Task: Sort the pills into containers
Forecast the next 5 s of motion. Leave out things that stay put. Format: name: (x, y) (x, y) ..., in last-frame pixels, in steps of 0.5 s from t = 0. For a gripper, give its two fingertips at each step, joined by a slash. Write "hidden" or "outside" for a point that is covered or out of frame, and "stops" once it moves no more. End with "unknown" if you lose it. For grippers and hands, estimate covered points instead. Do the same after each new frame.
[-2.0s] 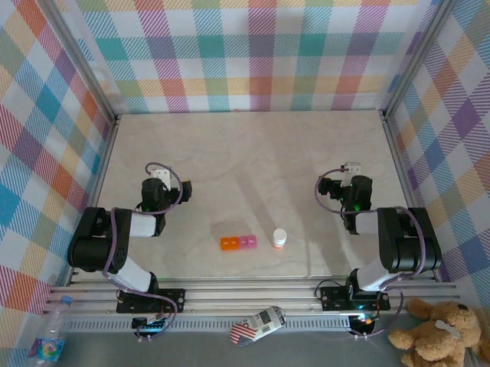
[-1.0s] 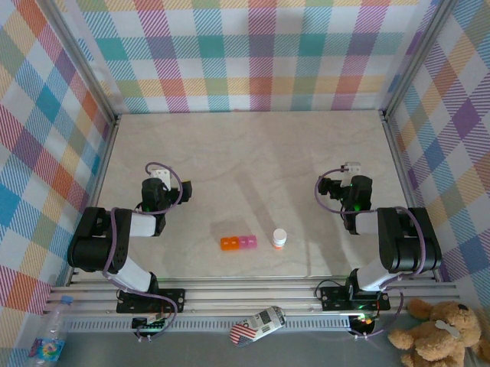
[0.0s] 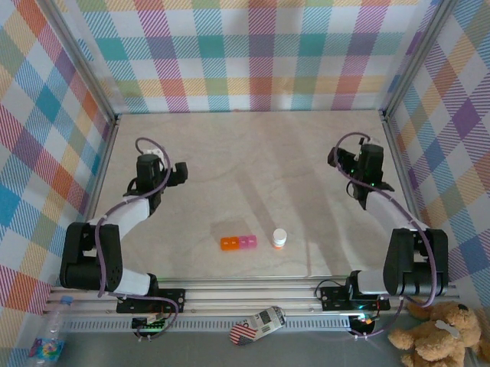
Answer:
orange and pink pill organizer: (238, 242) (238, 242) (238, 242) (238, 241) (239, 235) (239, 229) (240, 226) (240, 226) (240, 226) (242, 224) (245, 222)
robot's left gripper: (154, 169)/(180, 166) (161, 175)/(184, 163) (160, 182)/(182, 168) (153, 183)/(174, 167) (154, 183)/(174, 167) (155, 183)/(175, 167) (157, 183)/(176, 166) (155, 179)/(174, 161) (157, 180)/(175, 162) stops
robot's right gripper: (336, 152)/(360, 161) (274, 170)/(296, 168) (234, 235)/(249, 215) (236, 248)/(246, 224) (237, 247)/(246, 225) (233, 227)/(245, 207) (233, 230)/(249, 213) (233, 227)/(254, 211) (235, 226)/(255, 214) (240, 231)/(256, 221) (239, 232)/(257, 221)

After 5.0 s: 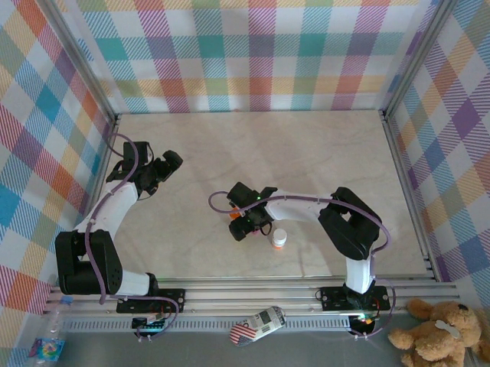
orange and pink pill organizer: (245, 222) (247, 221) (245, 208) (239, 192) (236, 191) stops
robot's left gripper: (159, 181)/(177, 162) (161, 180)/(178, 162) (178, 183)/(189, 163) (205, 175)/(212, 157) (219, 177)/(226, 159) (223, 176)/(231, 159) (225, 177)/(232, 159) (223, 177)/(231, 160) (221, 178)/(230, 160) (224, 180)/(234, 163) (226, 181)/(237, 164)
robot's right gripper: (239, 232)/(257, 221) (244, 230)/(255, 222) (244, 211)/(252, 207) (234, 200)/(242, 197) stops

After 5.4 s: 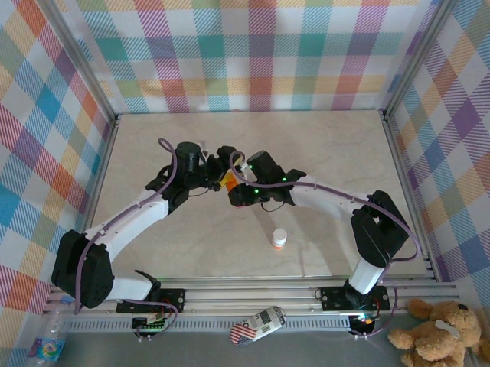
orange and pink pill organizer: (235, 190) (237, 192) (239, 199) (242, 196) (246, 193) stops
robot's left gripper: (231, 174)/(241, 157) (217, 172)/(230, 153) (184, 177)/(199, 157) (186, 181)/(201, 161) (188, 179)/(204, 161) (195, 181)/(216, 169) (206, 189)/(231, 189) (212, 195)/(237, 202) (216, 191)/(240, 200) (215, 190)/(239, 199) (212, 182)/(236, 191)
robot's right gripper: (230, 199)/(238, 197) (233, 200)/(241, 198) (235, 207)/(243, 203) (239, 212)/(254, 202) (260, 198)/(276, 190) (259, 184)/(277, 181) (253, 187)/(270, 185) (252, 189)/(269, 187) stops

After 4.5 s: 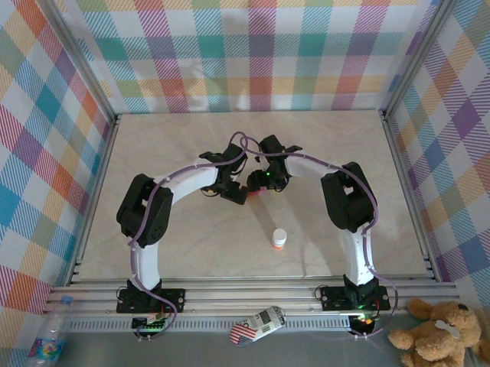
robot's left gripper: (215, 190)/(239, 199) (212, 183)/(236, 191) (208, 180)/(232, 188) (206, 178)/(230, 184) (204, 178)/(228, 183) (208, 172)/(232, 176) (197, 169)/(223, 170) (195, 180)/(221, 178) (209, 186)/(234, 182) (212, 190)/(236, 185) (212, 190)/(236, 185)
robot's right gripper: (251, 189)/(268, 188) (251, 189)/(267, 188) (251, 189)/(267, 188) (251, 189)/(266, 188) (251, 189)/(266, 188) (249, 185)/(265, 184) (253, 179)/(271, 177) (266, 186)/(291, 185) (272, 215)/(294, 211) (271, 235)/(290, 227) (271, 238)/(284, 234)

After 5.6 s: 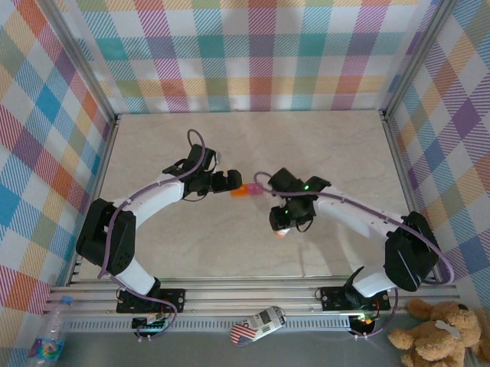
pill bottle with white cap: (284, 227) (273, 172) (274, 156) (271, 158) (267, 159) (264, 161) (260, 164) (256, 167) (252, 154) stops
robot's left gripper: (214, 187)/(238, 182) (219, 163)/(242, 166) (233, 159)/(250, 168) (239, 161)/(254, 171) (251, 158)/(264, 170) (254, 163)/(265, 173) (257, 168)/(264, 175) (253, 168)/(260, 173) (249, 158)/(257, 164) stops
robot's right gripper: (276, 224)/(287, 222) (267, 164)/(277, 165) (272, 147)/(281, 149) (266, 157)/(273, 158) (262, 157)/(269, 159) (260, 158)/(266, 160) (259, 160)/(266, 162) (266, 164)/(277, 169) (273, 157)/(285, 165) (255, 139)/(266, 145) (255, 139)/(262, 143)

